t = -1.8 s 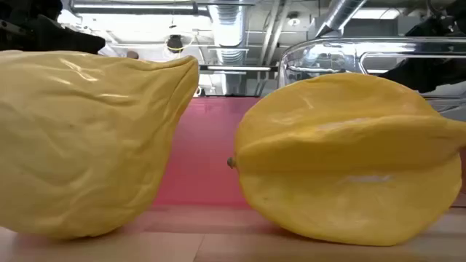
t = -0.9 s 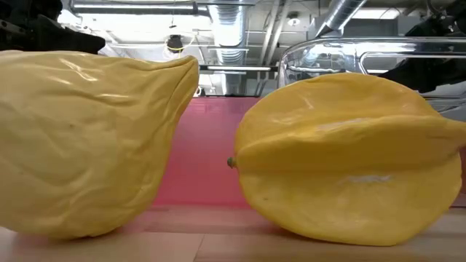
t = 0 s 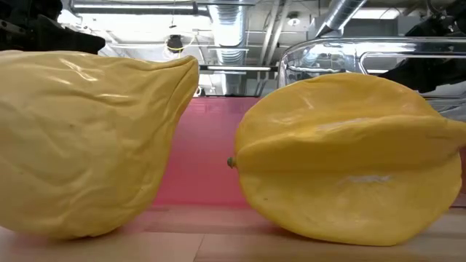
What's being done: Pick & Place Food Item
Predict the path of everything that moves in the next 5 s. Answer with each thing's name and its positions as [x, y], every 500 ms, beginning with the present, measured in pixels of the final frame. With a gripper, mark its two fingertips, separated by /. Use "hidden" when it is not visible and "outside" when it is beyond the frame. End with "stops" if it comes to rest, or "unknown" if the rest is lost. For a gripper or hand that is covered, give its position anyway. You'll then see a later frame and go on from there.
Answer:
robot's left gripper: [105, 44]/[104, 44] [105, 44]/[104, 44] [105, 44]/[104, 44] [105, 44]/[104, 44] [104, 44]/[104, 44] [105, 39]/[104, 38] [115, 33]/[115, 33] [114, 27]/[114, 27] stops
robot's right gripper: [365, 85]/[365, 85] [365, 85]/[365, 85] [365, 85]/[365, 85] [365, 85]/[365, 85] [365, 85]/[365, 85] [365, 83]/[365, 83] [362, 61]/[362, 61] [361, 46]/[361, 46] [350, 57]/[350, 57] [345, 60]/[345, 60] [351, 72]/[351, 72]

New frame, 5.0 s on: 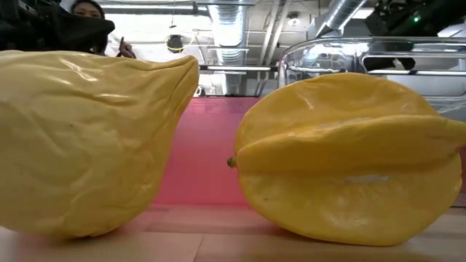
robot's left gripper: [114, 27]/[114, 27] [114, 27]/[114, 27] [114, 27]/[114, 27] [114, 27]/[114, 27] [114, 27]/[114, 27] [114, 26]/[114, 26] [122, 33]/[122, 33] [121, 51]/[122, 50] [114, 60]/[123, 56] [110, 62]/[124, 57] [104, 65]/[121, 62]

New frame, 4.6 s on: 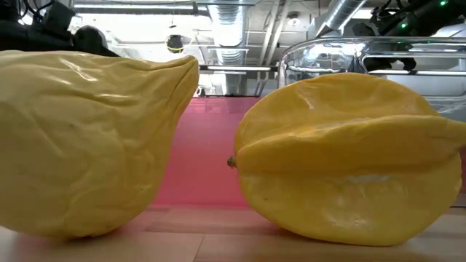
robot's left gripper: [106, 64]/[122, 61] [105, 66]/[122, 63] [112, 58]/[129, 55] [117, 62]/[133, 59] [119, 69]/[134, 66] [123, 72]/[136, 69] [120, 78]/[133, 76] [116, 83]/[131, 79] [122, 90]/[135, 88] [121, 86]/[133, 85] [121, 86]/[133, 85]
robot's right gripper: [351, 71]/[351, 71] [352, 71]/[352, 71] [340, 77]/[340, 77] [338, 80]/[338, 80] [337, 77]/[337, 77] stops

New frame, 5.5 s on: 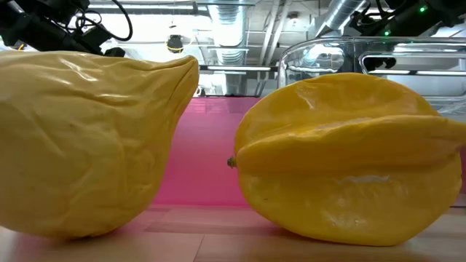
pink water bottle: hidden hidden hidden hidden hidden [127, 92] [134, 77] [154, 59] [187, 56] [201, 74] [209, 96]
robot's left gripper: [123, 85]/[131, 85] [125, 85]/[129, 85] [125, 85]/[128, 85] [125, 86]/[128, 85] [130, 75]/[133, 74] [128, 61]/[131, 61] [130, 29]/[133, 29] [142, 6]/[144, 5] [181, 8]/[183, 8] [213, 24]/[215, 23] [224, 53]/[226, 52]

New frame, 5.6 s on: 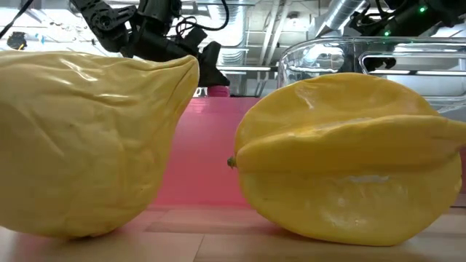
robot's left gripper: [224, 83]/[226, 82] [221, 86]/[223, 85] [220, 87]/[224, 85] [218, 84]/[229, 80] [212, 59]/[225, 54] [191, 40]/[199, 34] [180, 19]/[185, 8] [176, 52]/[180, 46] [171, 68]/[173, 65] [160, 73]/[161, 71] [159, 75]/[160, 73]

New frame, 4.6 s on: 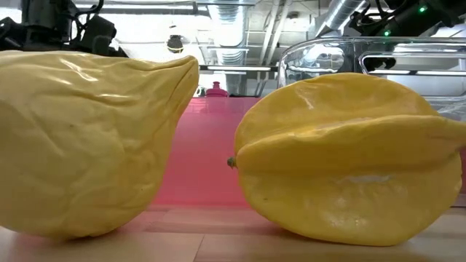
robot's right gripper: [335, 76]/[335, 76] [330, 69]/[330, 69] [315, 74]/[315, 74] [301, 78]/[301, 78] [297, 86]/[298, 86] [298, 87]/[310, 92] [294, 84]/[311, 90] [294, 85]/[315, 93] [285, 113]/[307, 121] [281, 137]/[305, 144] [280, 150]/[304, 157]

